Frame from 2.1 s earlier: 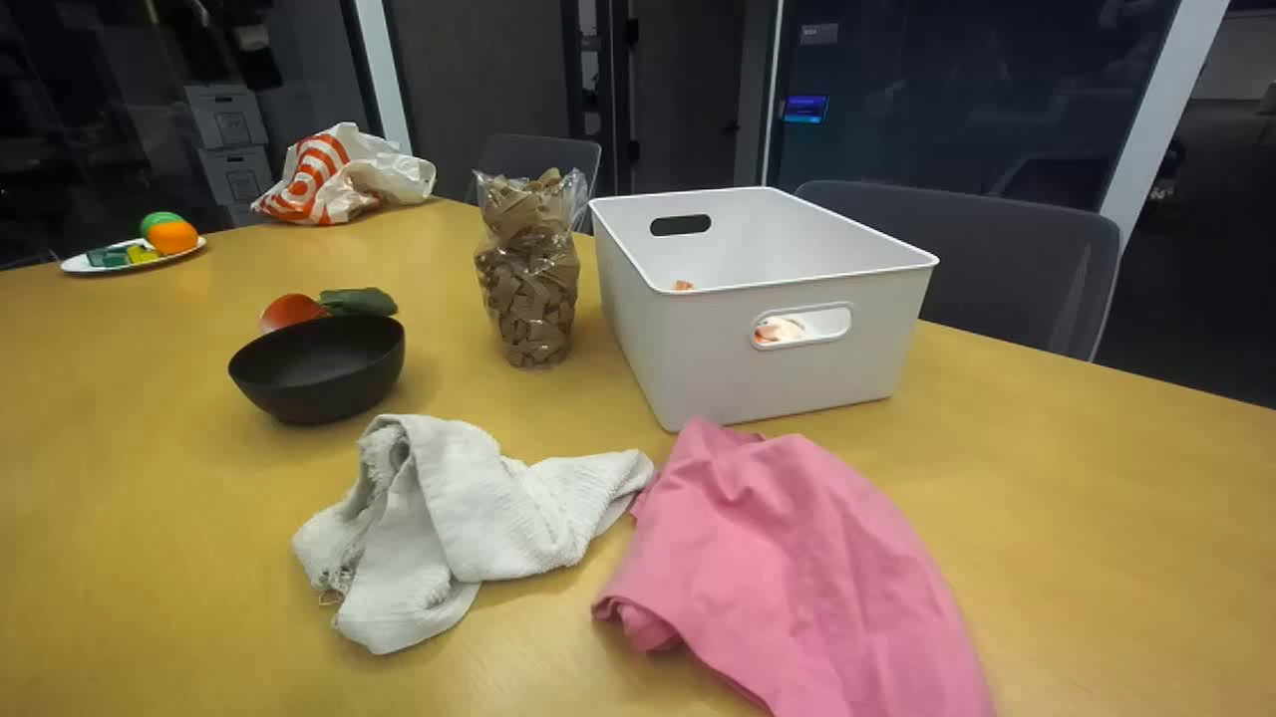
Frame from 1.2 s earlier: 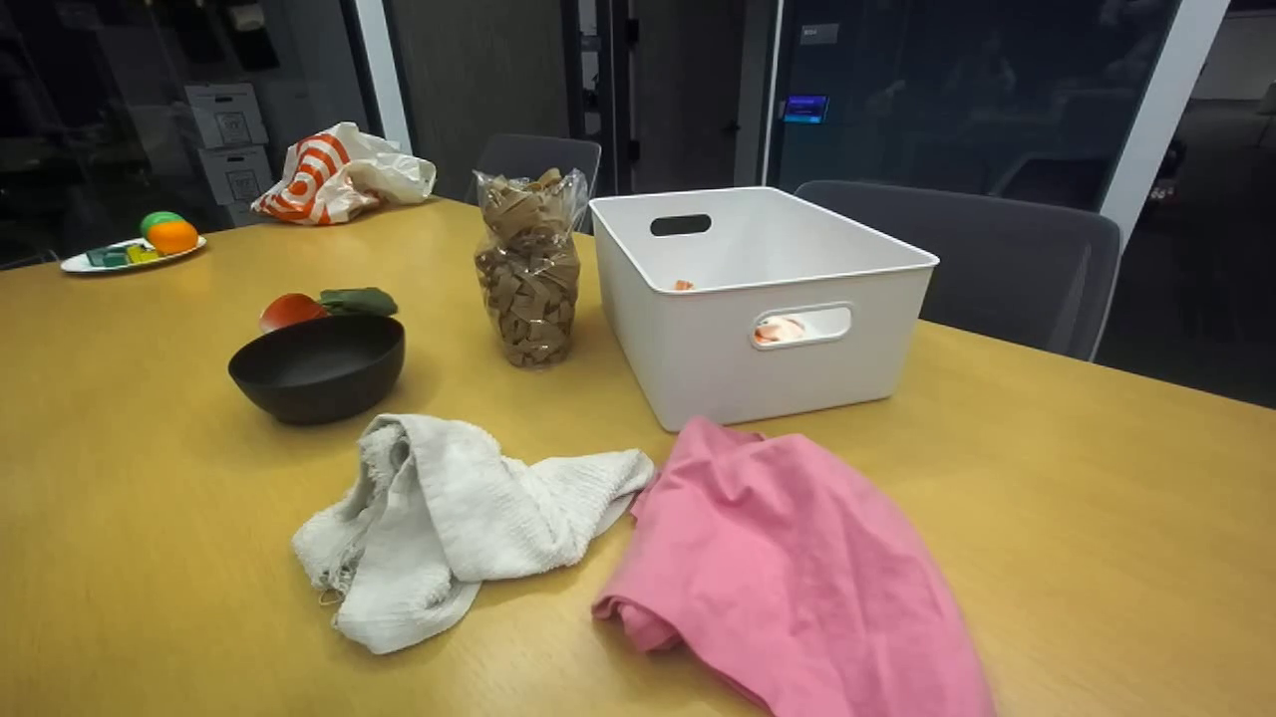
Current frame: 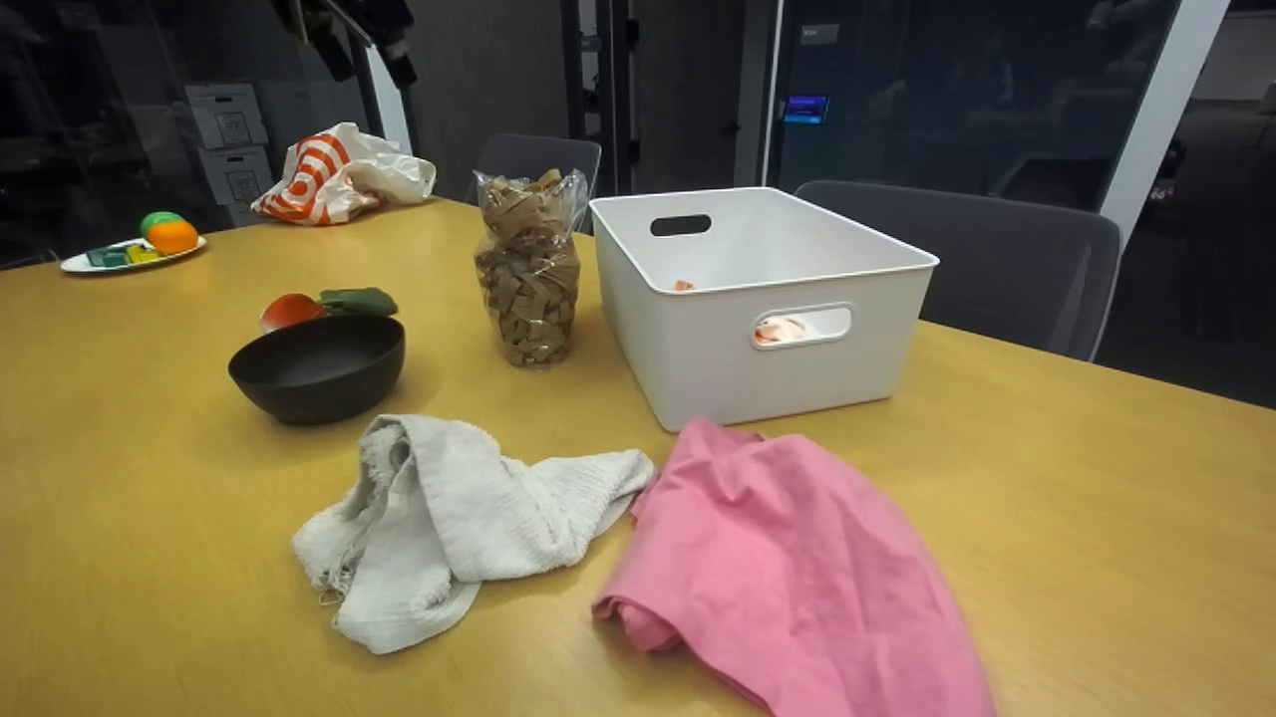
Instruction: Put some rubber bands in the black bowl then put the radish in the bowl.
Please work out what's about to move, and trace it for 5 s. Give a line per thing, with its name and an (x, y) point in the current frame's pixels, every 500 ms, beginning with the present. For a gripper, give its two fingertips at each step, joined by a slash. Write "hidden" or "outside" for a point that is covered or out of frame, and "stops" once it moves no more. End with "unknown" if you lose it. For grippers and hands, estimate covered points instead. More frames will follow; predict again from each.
gripper: (404, 84)/(347, 78) (476, 123)/(429, 106) (513, 158)/(473, 138) (541, 178)/(504, 160) (550, 185)/(511, 171) (555, 208)/(520, 191) (535, 201)/(519, 190) (527, 207)/(525, 206) (533, 164)/(530, 162) (530, 122)/(521, 118) (538, 158)/(507, 146)

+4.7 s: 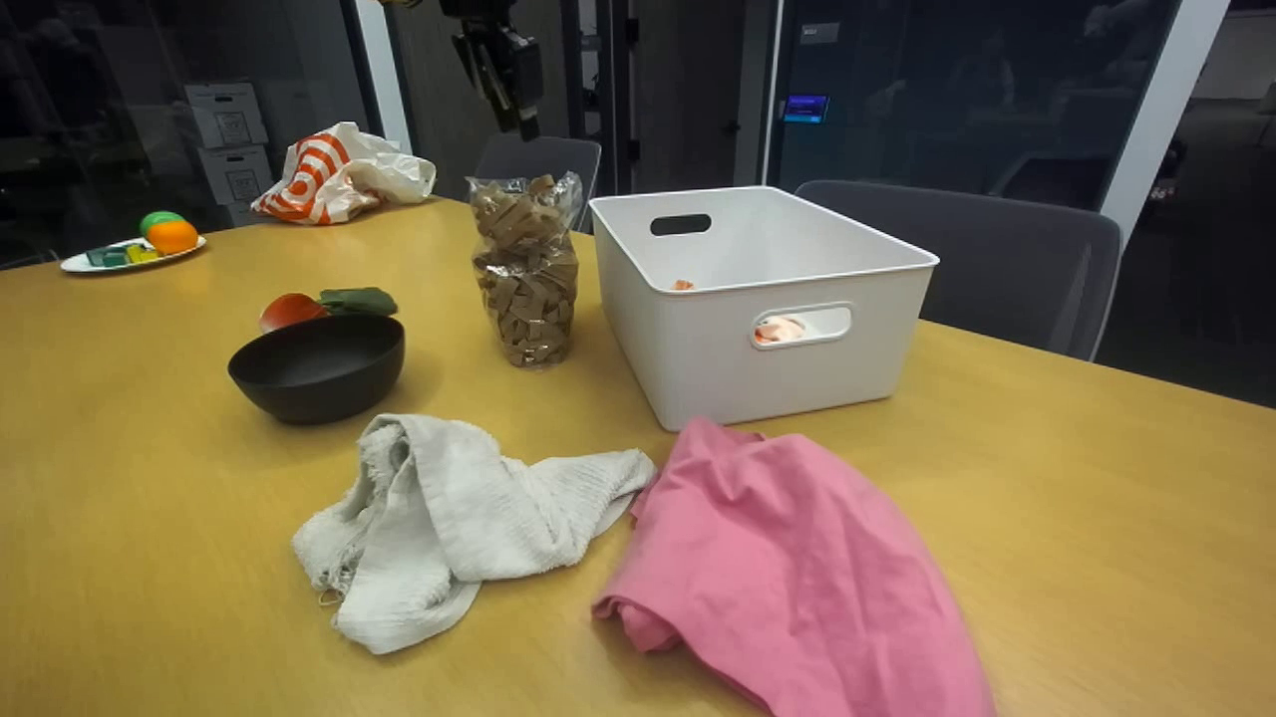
tan rubber band: (524, 201) (524, 201) (524, 201) (524, 201) (527, 203) (529, 205) (532, 207) (526, 206) (521, 182) (500, 141) (433, 90)
tan rubber band: (542, 191) (542, 191) (542, 191) (542, 191) (544, 193) (547, 195) (550, 197) (544, 196) (543, 170) (527, 128) (469, 78)
gripper: (530, 139)/(510, 131) (545, 172)/(507, 158) (560, 186)/(524, 172) (561, 174)/(526, 168) (541, 175)/(507, 171) (550, 189)/(526, 181) (548, 200)/(528, 191) (541, 205)/(535, 201) (534, 194)/(532, 192) (520, 129)/(517, 127) (453, 75)/(449, 73)

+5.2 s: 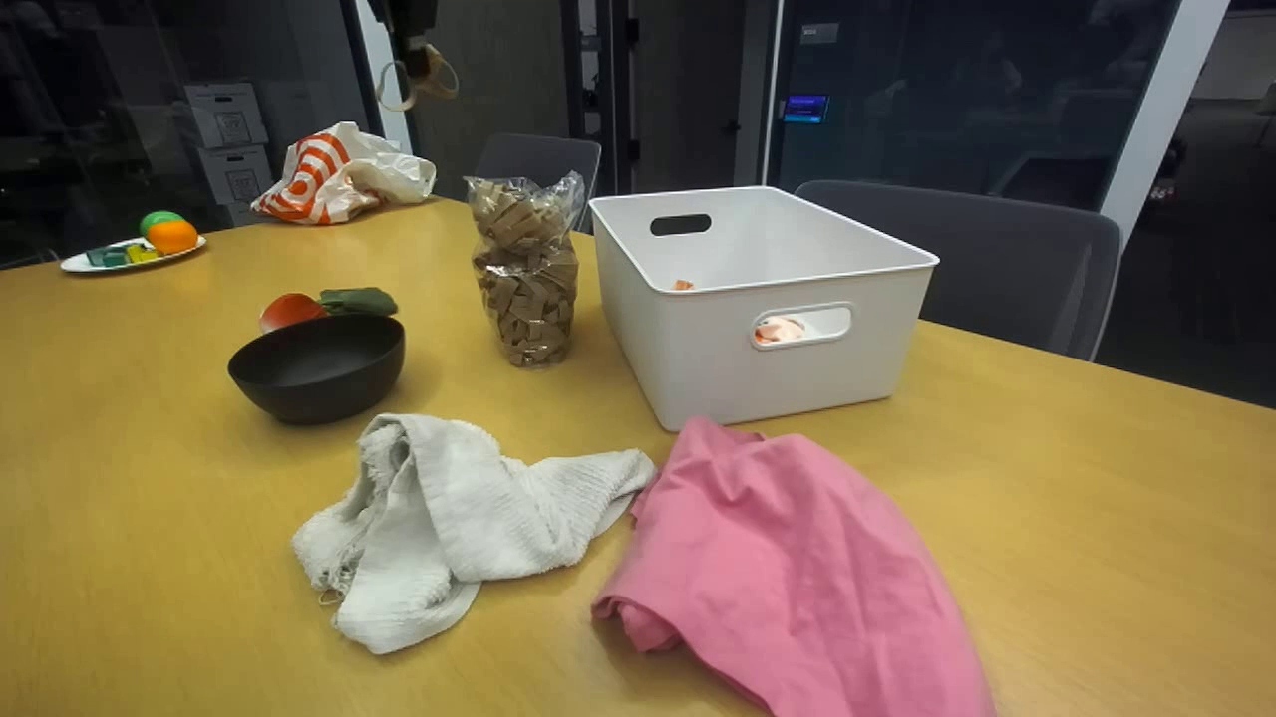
tan rubber band: (395, 86) (292, 145) (275, 221) (251, 335) (227, 449) (223, 464) stops
tan rubber band: (437, 74) (342, 130) (323, 203) (323, 284) (323, 366) (323, 376) stops
gripper: (416, 75)/(411, 73) (316, 137)/(310, 135) (299, 207)/(294, 205) (316, 220)/(289, 213) (326, 198)/(264, 180) (289, 161)/(212, 144) (268, 205)/(190, 191) (280, 258)/(204, 250) (311, 288)/(239, 282) (318, 312)/(249, 304) (311, 316)/(266, 312)

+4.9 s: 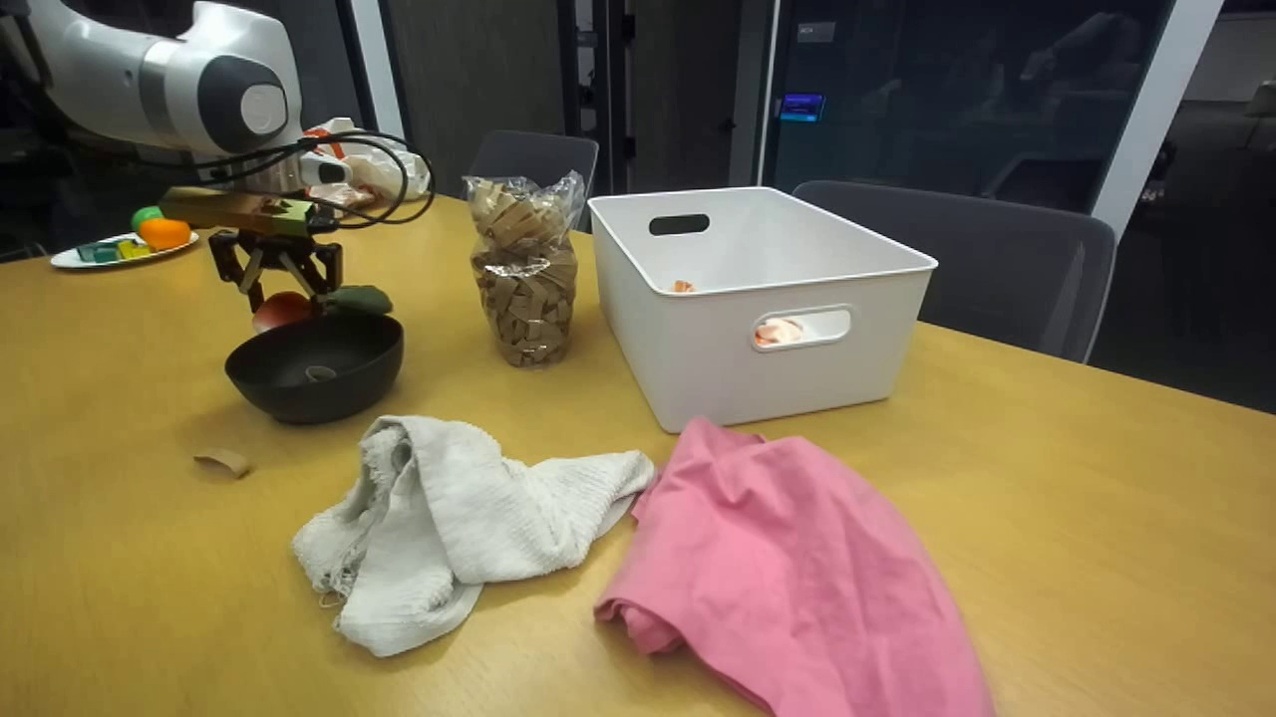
red plush radish with green leaves: (319, 313) (319, 309) (317, 281) (345, 261) (339, 299) (341, 337) stops
gripper: (316, 316)/(260, 310) (300, 314)/(282, 313) (304, 270)/(294, 268) (333, 239)/(322, 237) (318, 289)/(302, 285) (332, 266)/(273, 251) (284, 268)/(210, 242) (216, 320)/(133, 295) (224, 354)/(140, 332) (241, 390)/(161, 367) (248, 429)/(176, 400)

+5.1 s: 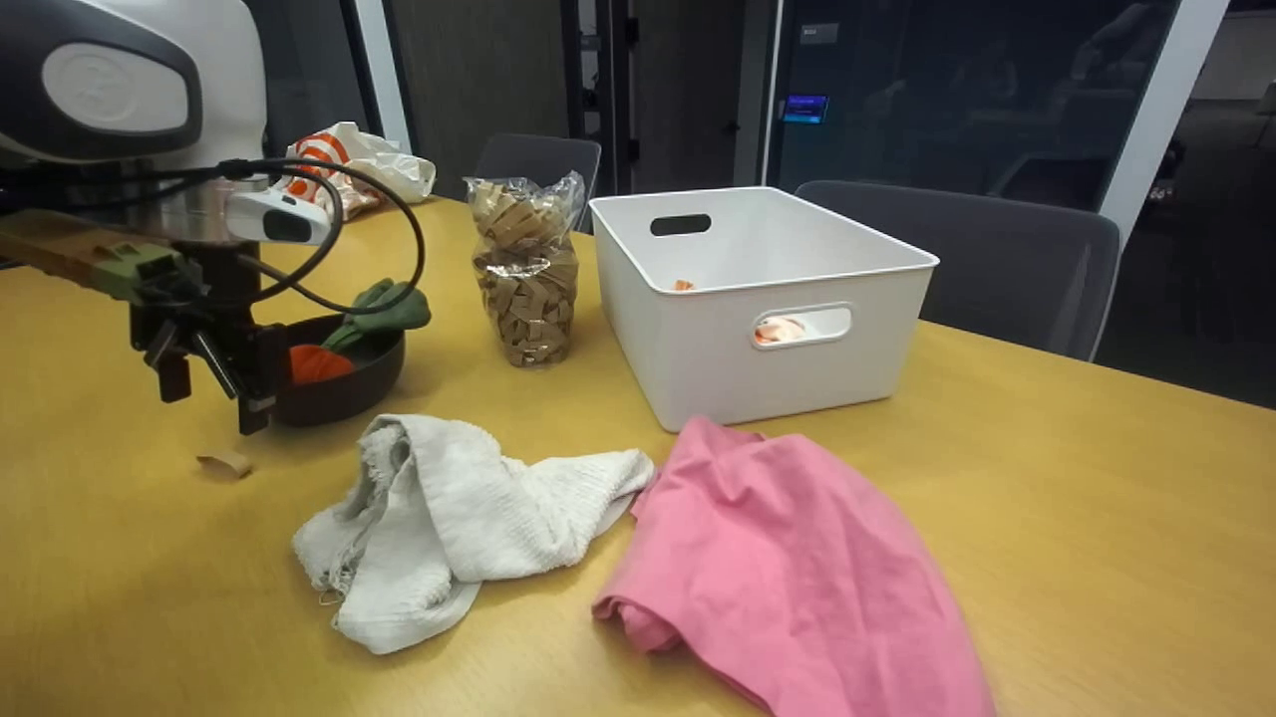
tan rubber band: (223, 464) (223, 464) (223, 464) (223, 464) (228, 462) (240, 454) (254, 445) (273, 420) (300, 351) (306, 326) hidden
gripper: (249, 429)/(177, 399) (249, 439)/(183, 408) (236, 470)/(175, 438) (245, 485)/(187, 456) (242, 478)/(217, 466) (240, 469)/(235, 467) (249, 455)/(246, 453) (264, 420)/(260, 418) (294, 352)/(290, 351) (295, 290)/(289, 289) (312, 305)/(273, 298)

